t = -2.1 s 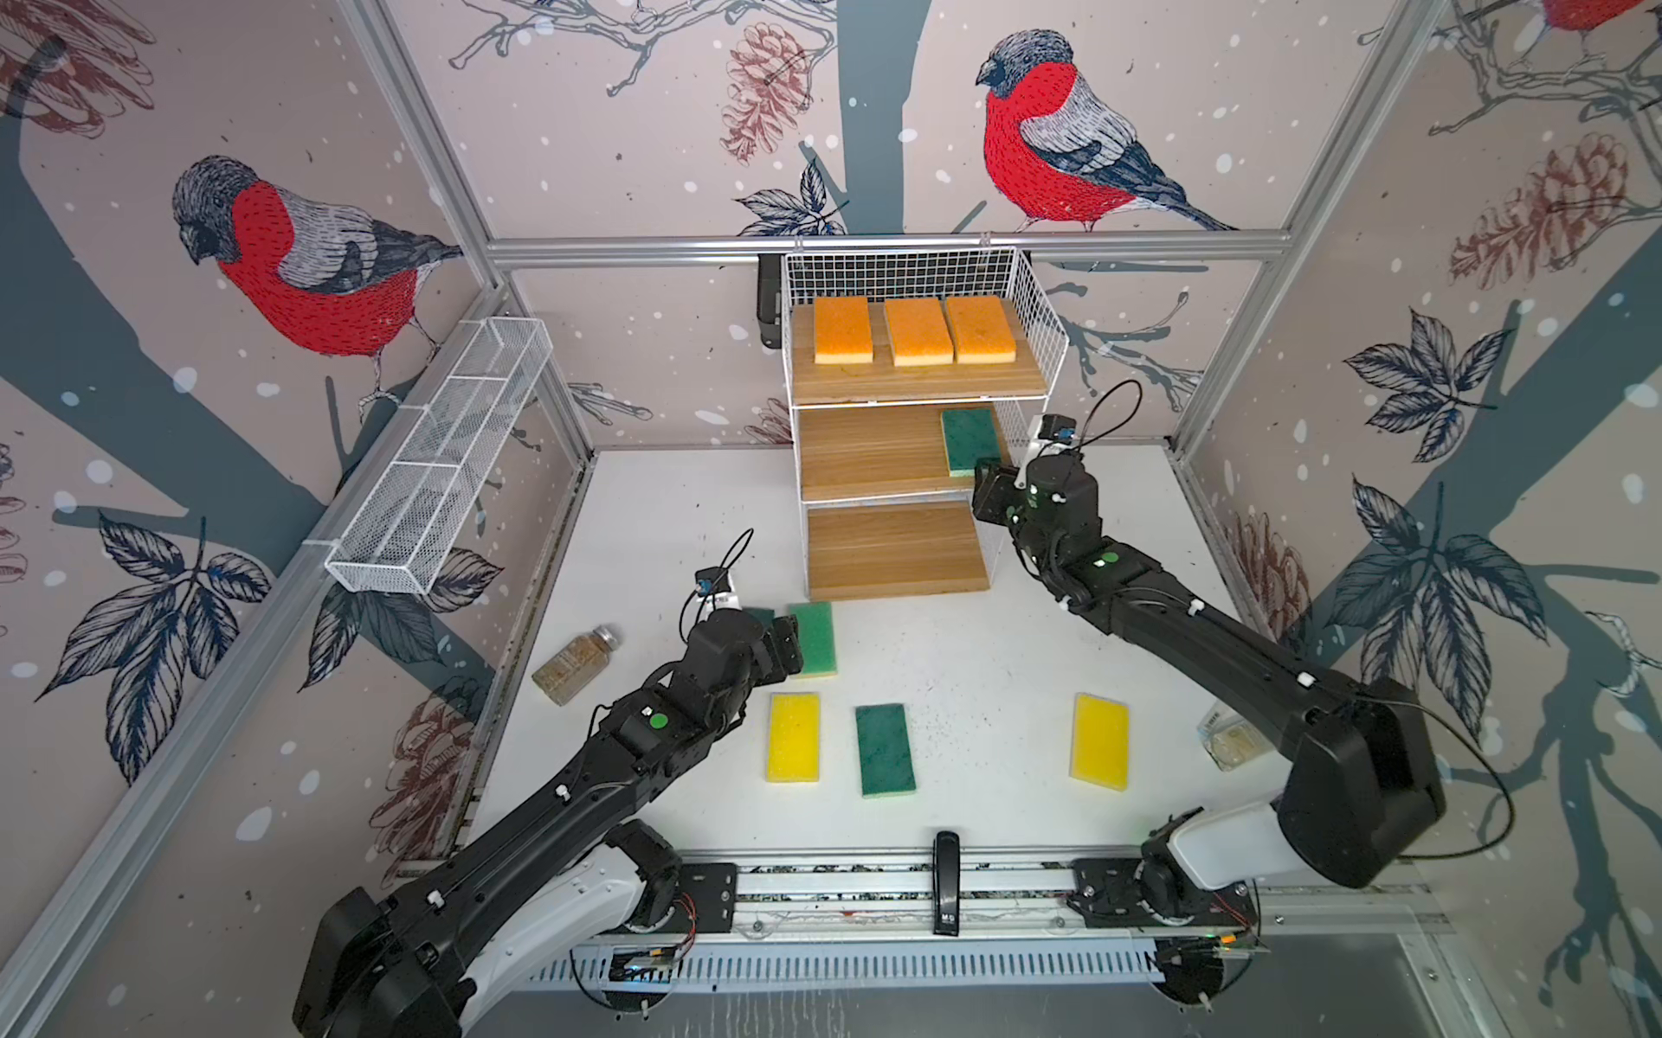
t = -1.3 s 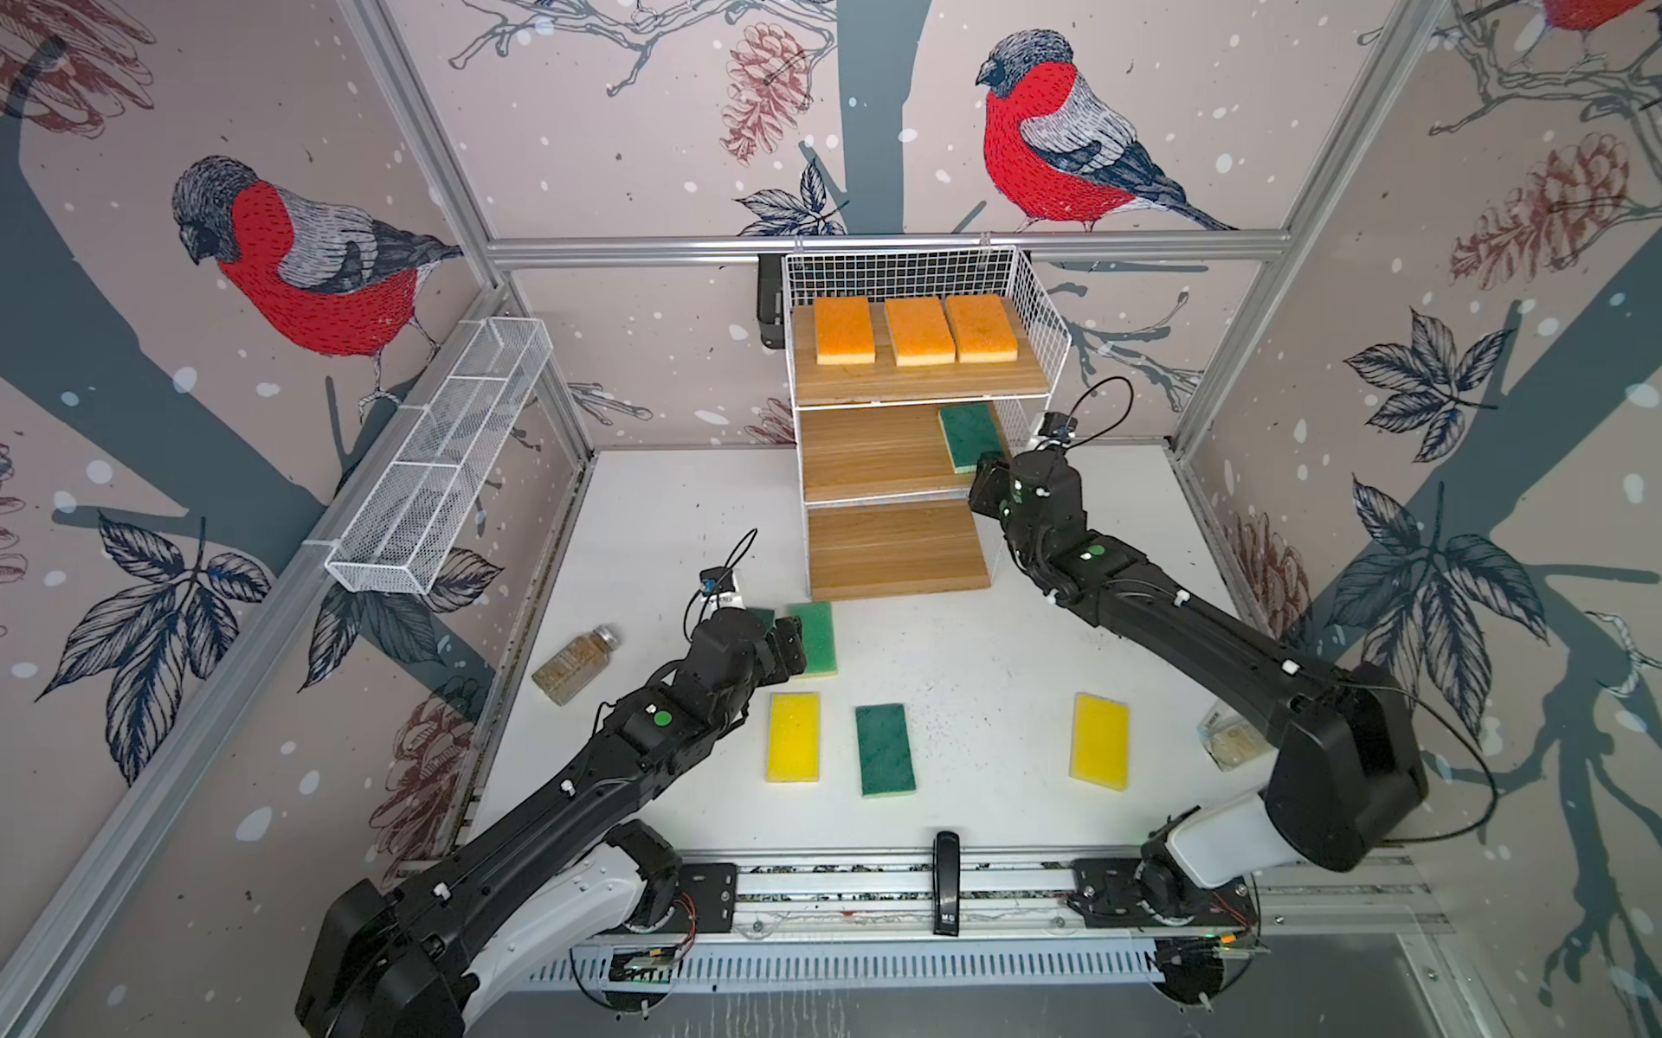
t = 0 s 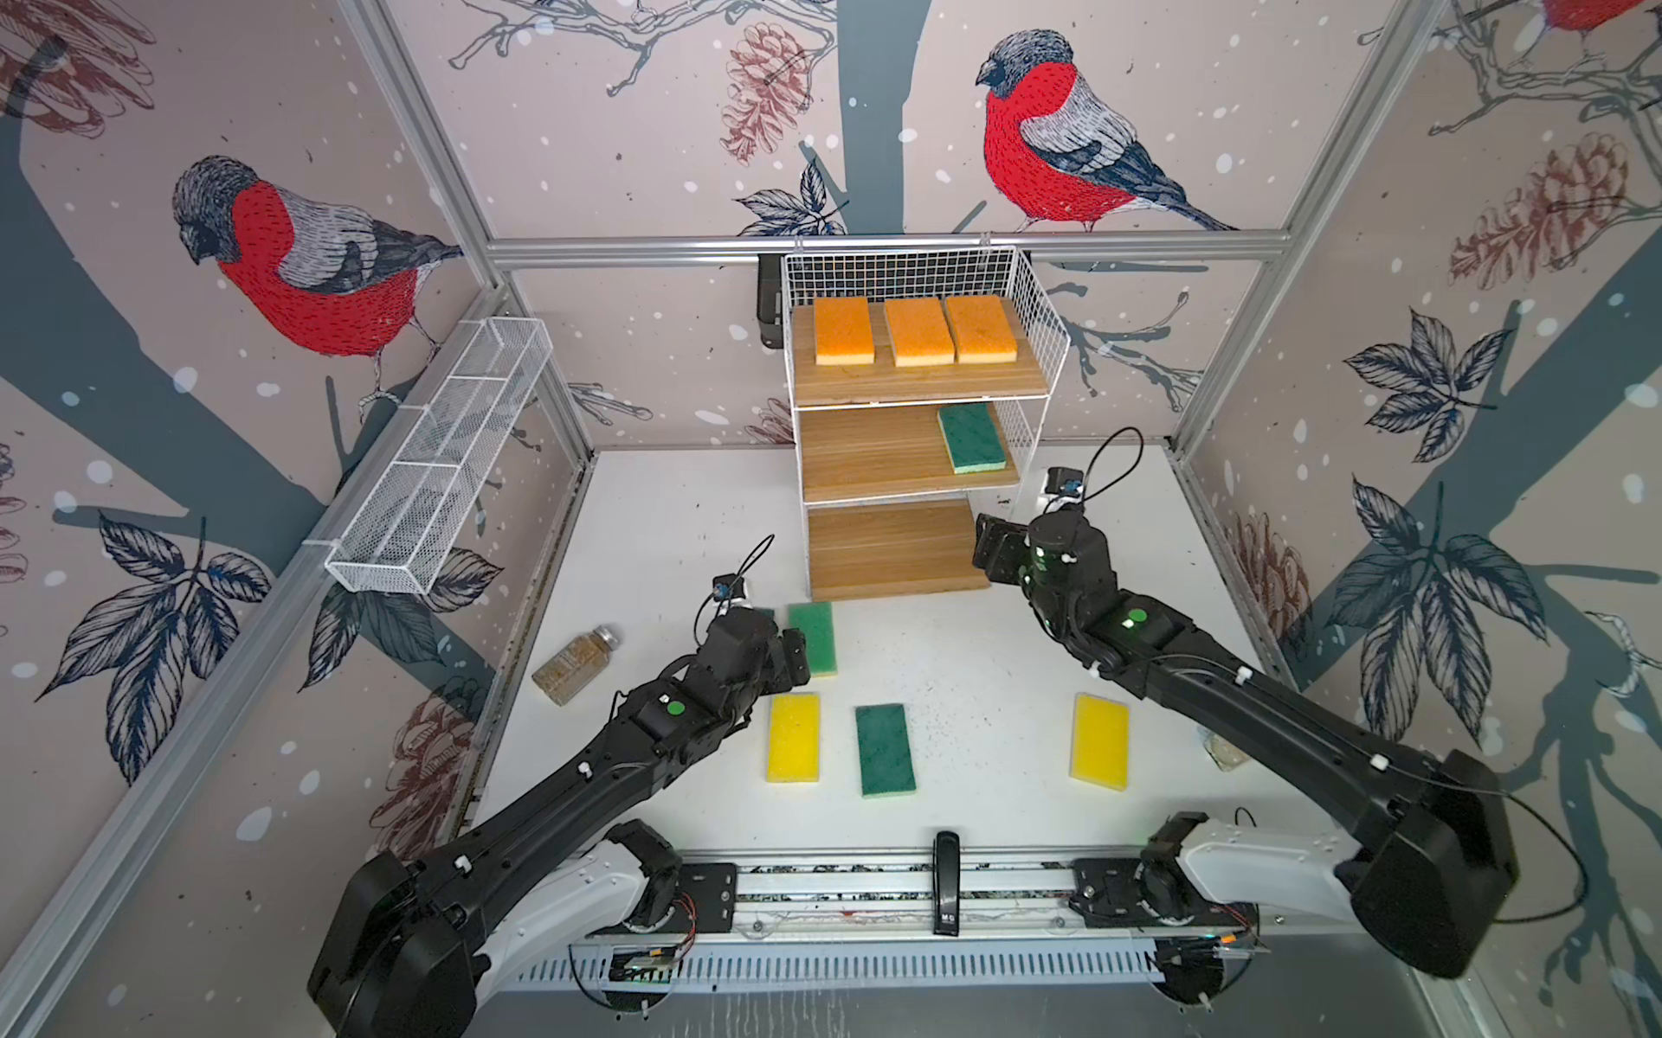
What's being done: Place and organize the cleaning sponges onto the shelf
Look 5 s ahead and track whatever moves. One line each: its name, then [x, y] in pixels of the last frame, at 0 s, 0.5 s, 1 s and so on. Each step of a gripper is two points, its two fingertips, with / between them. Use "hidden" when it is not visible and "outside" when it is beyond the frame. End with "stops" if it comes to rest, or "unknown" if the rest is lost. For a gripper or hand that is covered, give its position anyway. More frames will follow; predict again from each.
dark green sponge: hidden hidden hidden hidden hidden hidden hidden [760, 621] [798, 596] [847, 564] [872, 519]
left gripper: [758, 633]/[797, 633] [743, 646]/[789, 649] [730, 654]/[782, 657] [729, 655]/[781, 658] [728, 656]/[780, 659] [727, 657]/[776, 659] [728, 653]/[774, 655] [736, 634]/[783, 637] [771, 609]/[818, 614] [819, 575]/[865, 582] [847, 532]/[891, 540]
right gripper: [976, 535]/[982, 519] [989, 579]/[992, 561] [984, 581]/[989, 563] [989, 586]/[993, 567] [993, 590]/[996, 572] [998, 592]/[1000, 574] [1001, 594]/[1003, 576] stops

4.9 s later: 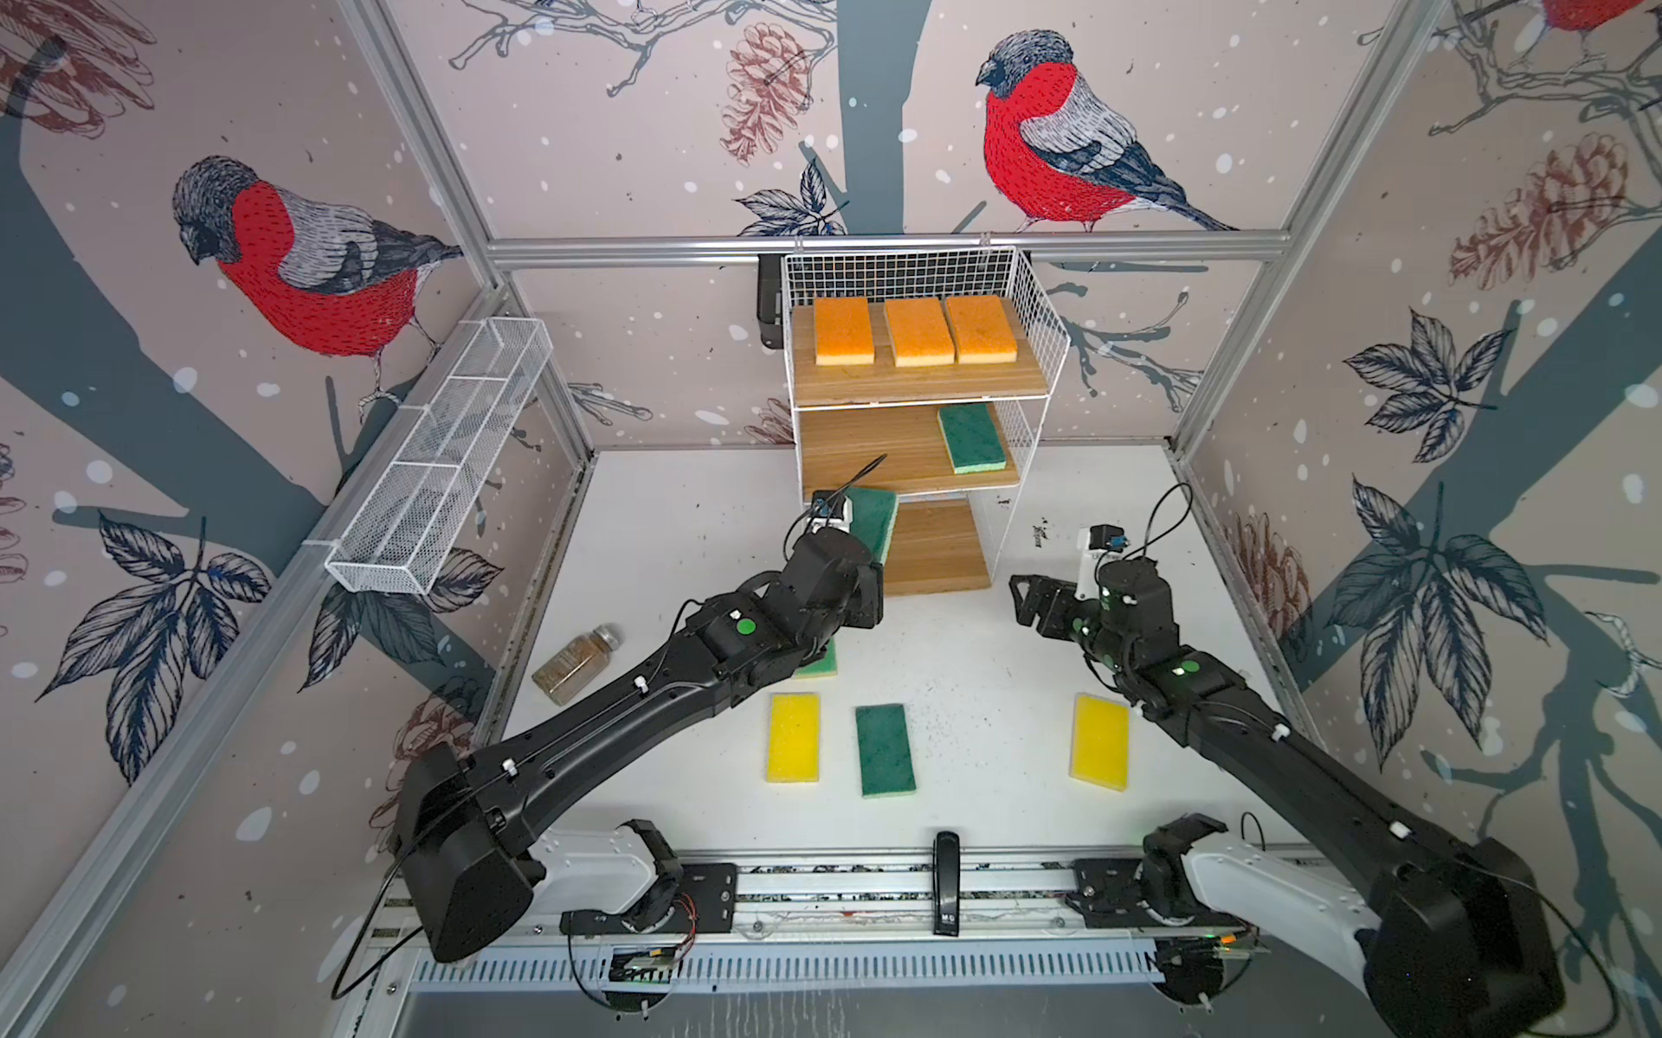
dark green sponge: [870, 524] [883, 497] [896, 470] [907, 447] stops
left gripper: [844, 537]/[888, 545] [857, 511]/[903, 518] [870, 485]/[918, 491] [881, 463]/[931, 468] [886, 456]/[936, 460] [888, 453]/[939, 456] [885, 453]/[941, 455] [877, 458]/[942, 456] [867, 472]/[941, 465] [852, 483]/[940, 480] [861, 494]/[918, 495]

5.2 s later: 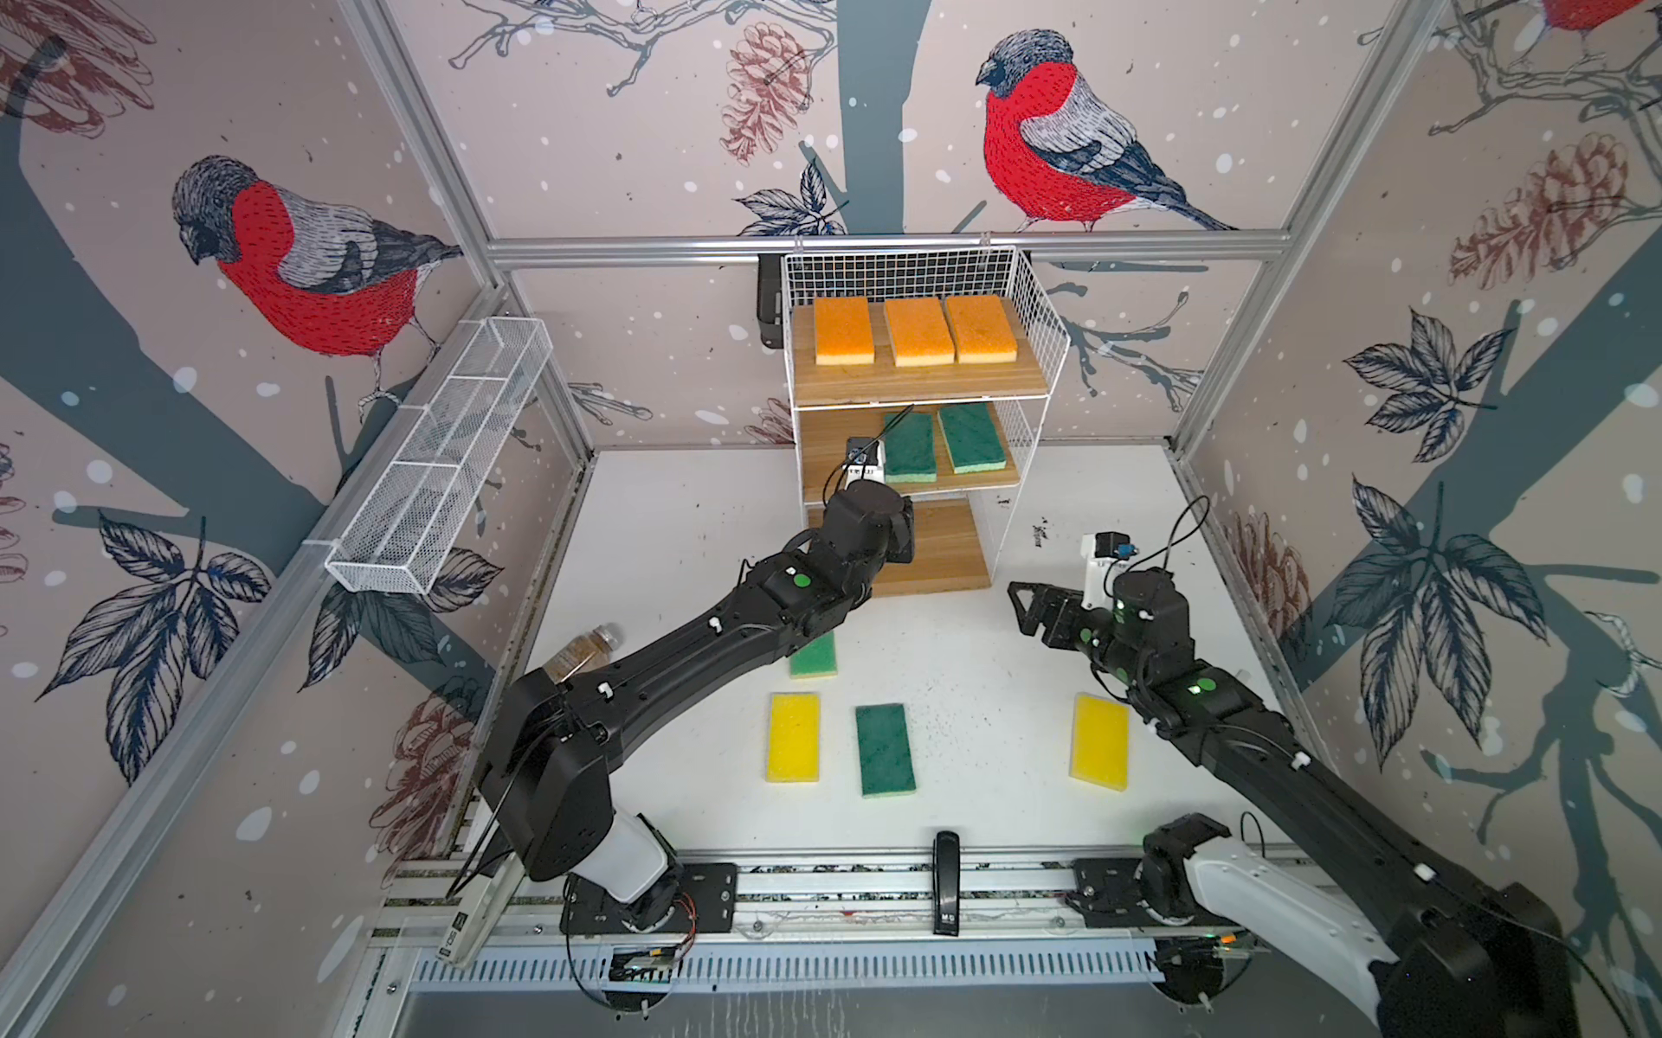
left gripper: [867, 498]/[906, 501] [883, 495]/[905, 498] [893, 487]/[907, 489] [899, 480]/[912, 482] [903, 476]/[916, 479] [897, 480]/[914, 481] [868, 493]/[891, 492] [826, 511]/[857, 509] [782, 548]/[815, 544] [750, 576]/[784, 570] [732, 592]/[768, 584]
right gripper: [1013, 602]/[1010, 584] [1011, 602]/[1009, 584] [1010, 602]/[1008, 584] [1009, 602]/[1006, 584] [1008, 602]/[1005, 584] [1006, 605]/[1003, 587] [994, 618]/[991, 599] [976, 636]/[971, 615] [943, 692]/[937, 666] [906, 735]/[917, 712] [868, 763]/[911, 751]

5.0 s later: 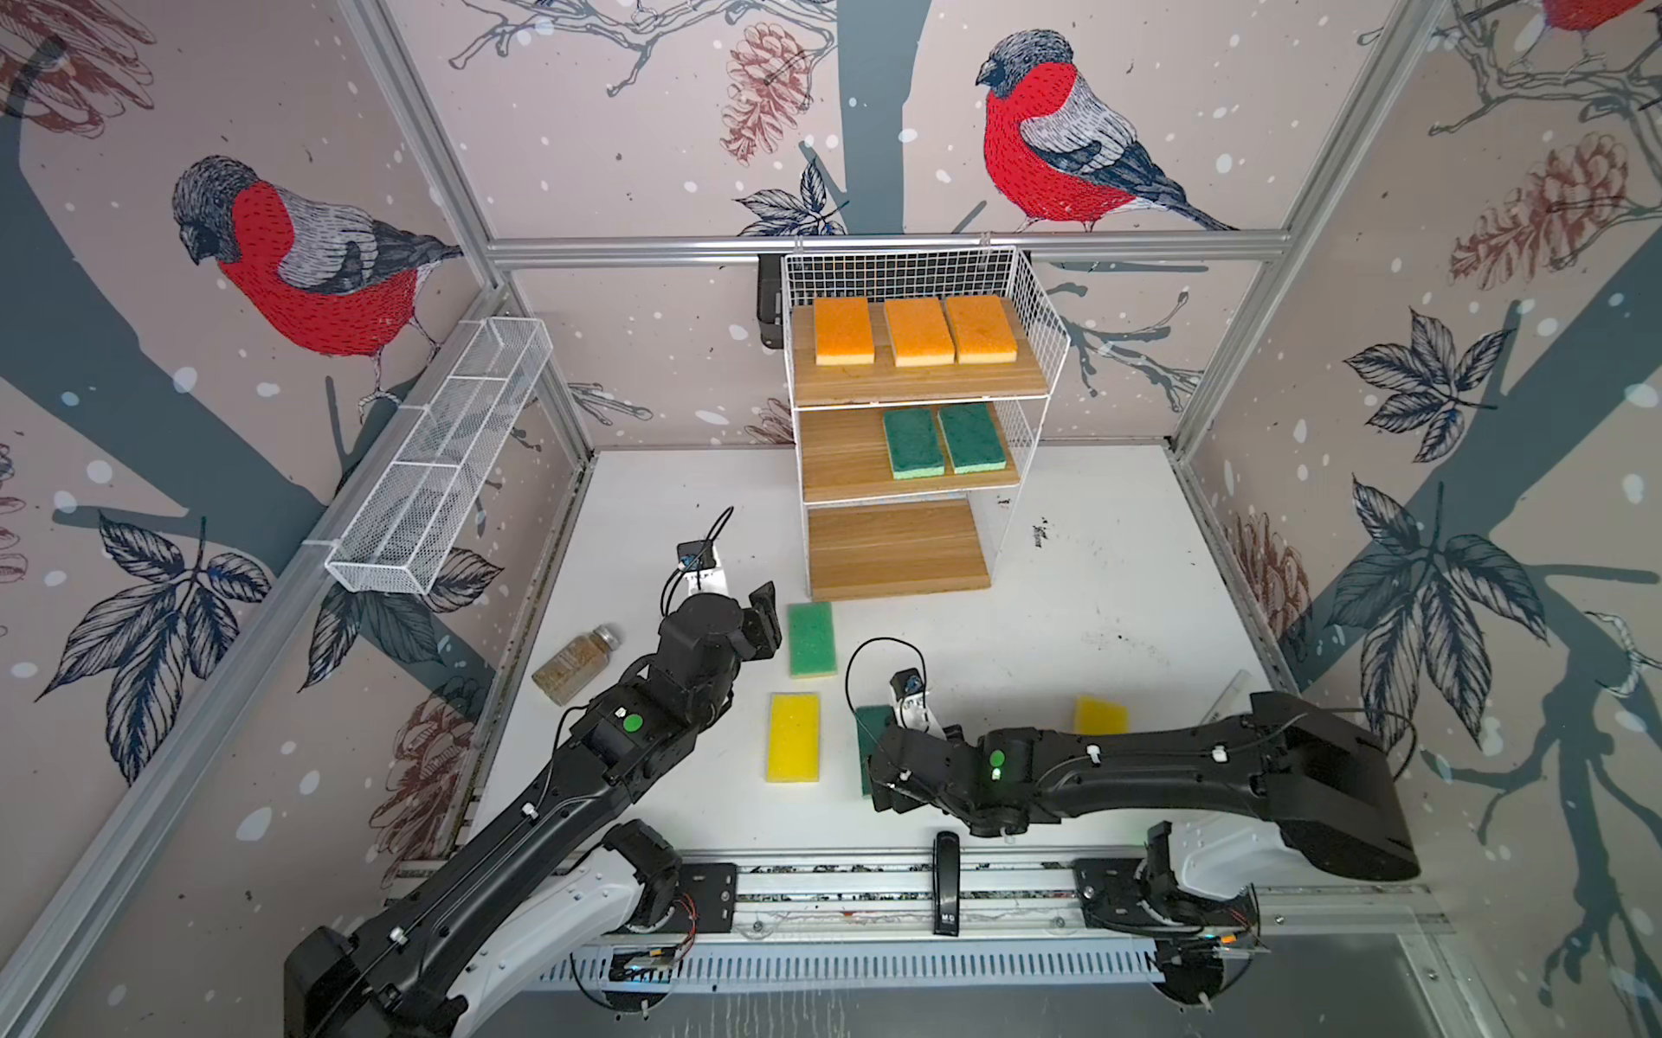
dark green sponge: [886, 747] [886, 747] [886, 747] [891, 730] [896, 717] [896, 719] [897, 715] [898, 708] [892, 661] [893, 597] [888, 544]
left gripper: [732, 592]/[769, 584] [725, 595]/[764, 588] [717, 599]/[759, 591] [717, 599]/[758, 592] [717, 599]/[758, 592] [717, 602]/[758, 594] [711, 605]/[751, 596] [705, 607]/[744, 598] stops
right gripper: [870, 763]/[911, 750] [854, 767]/[910, 760] [854, 766]/[911, 760] [866, 751]/[920, 740] [875, 740]/[927, 725] [875, 742]/[927, 726] [877, 738]/[928, 723] [877, 731]/[929, 715] [873, 688]/[923, 672] [873, 625]/[924, 613] [867, 575]/[919, 564]

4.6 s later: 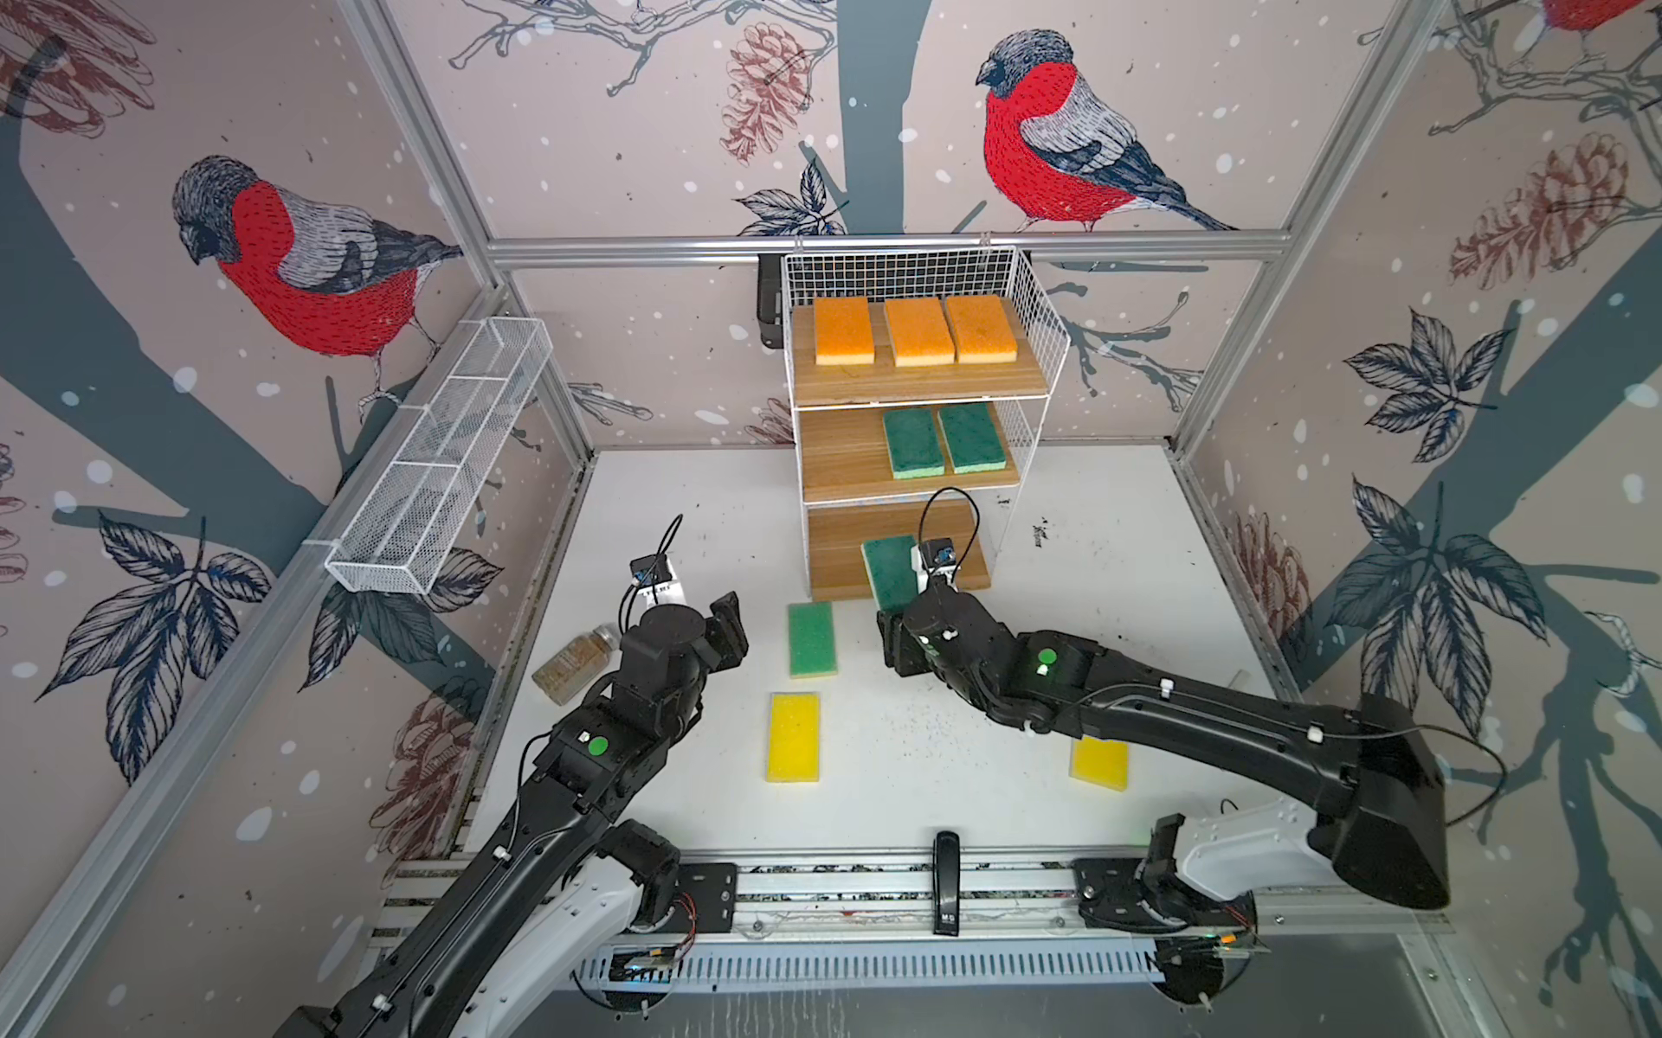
dark green sponge: [893, 579] [886, 532] [865, 493] [852, 471] [841, 453] stops
right gripper: [873, 607]/[925, 597] [865, 563]/[917, 553] [844, 524]/[893, 516] [830, 501]/[880, 495] [818, 481]/[869, 475] [816, 471]/[868, 466] [817, 467]/[870, 462] [814, 467]/[872, 462] [811, 467]/[874, 462] [809, 472]/[878, 465] [812, 483]/[882, 475]

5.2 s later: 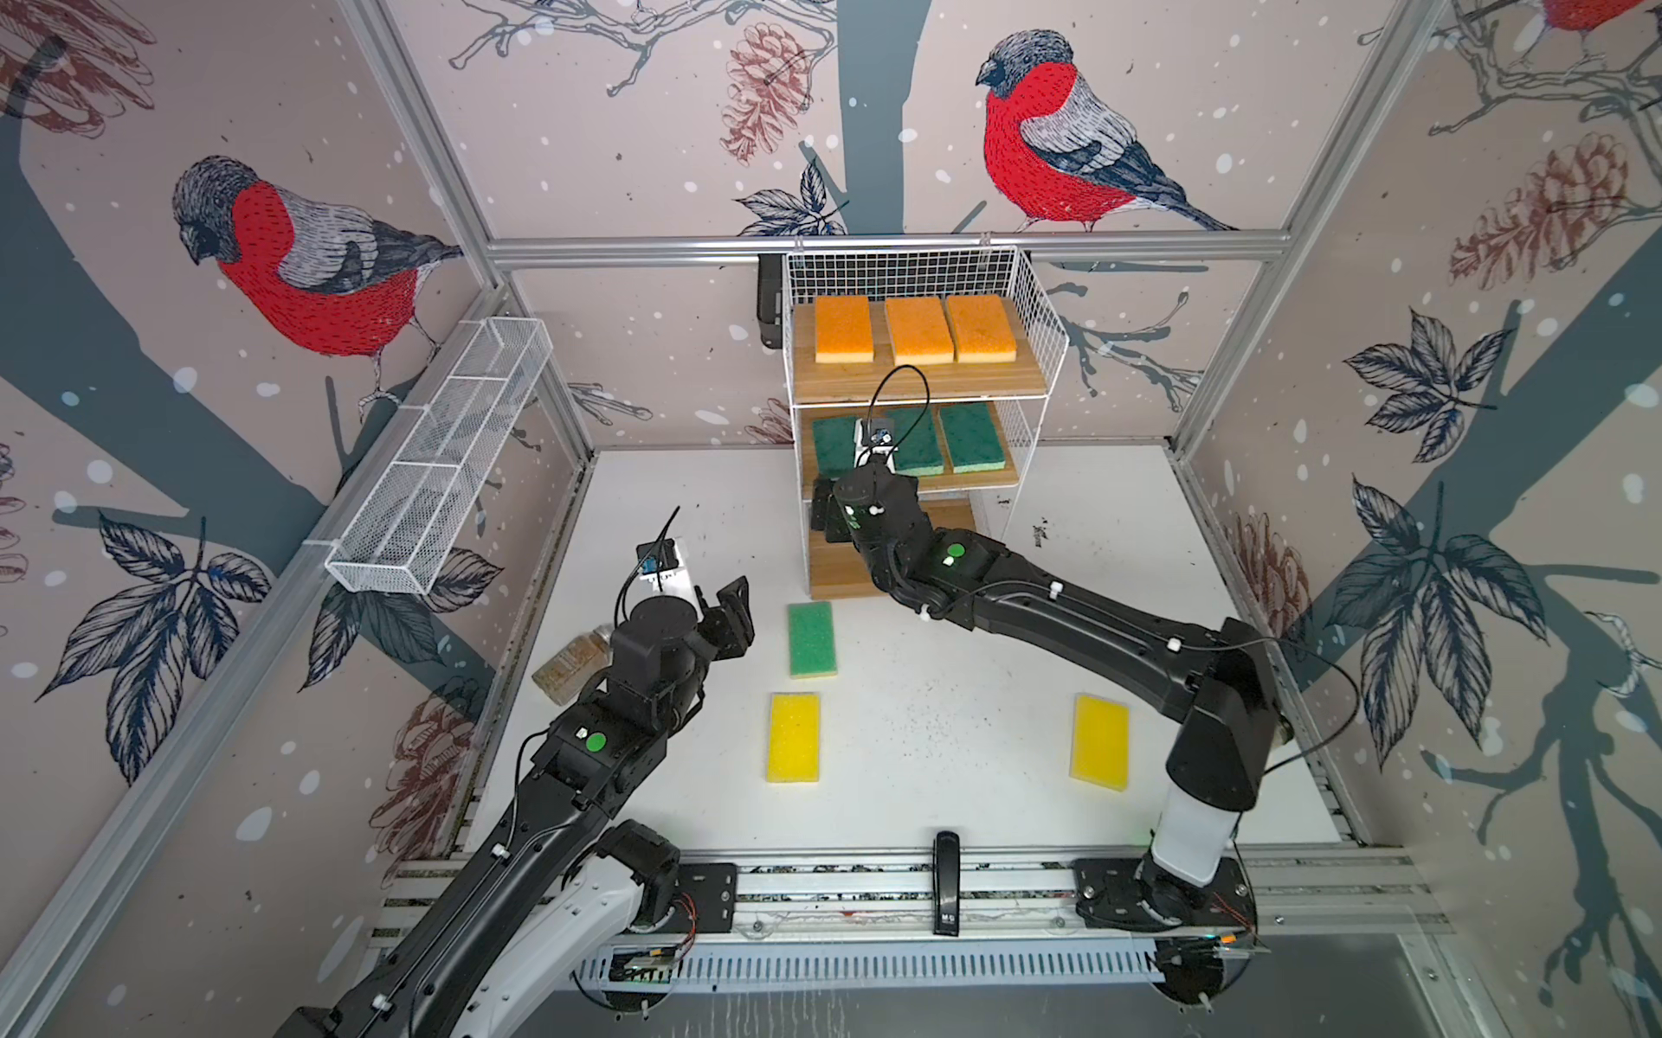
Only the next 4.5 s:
left gripper: [704, 586]/[745, 576] [736, 565]/[776, 557] [793, 532]/[825, 527] [823, 499]/[845, 495] [841, 490]/[859, 490] stops
right gripper: [815, 488]/[883, 480] [885, 503]/[924, 500] [987, 517]/[1009, 524] [1031, 530]/[1045, 534] [1040, 531]/[1052, 531] stops

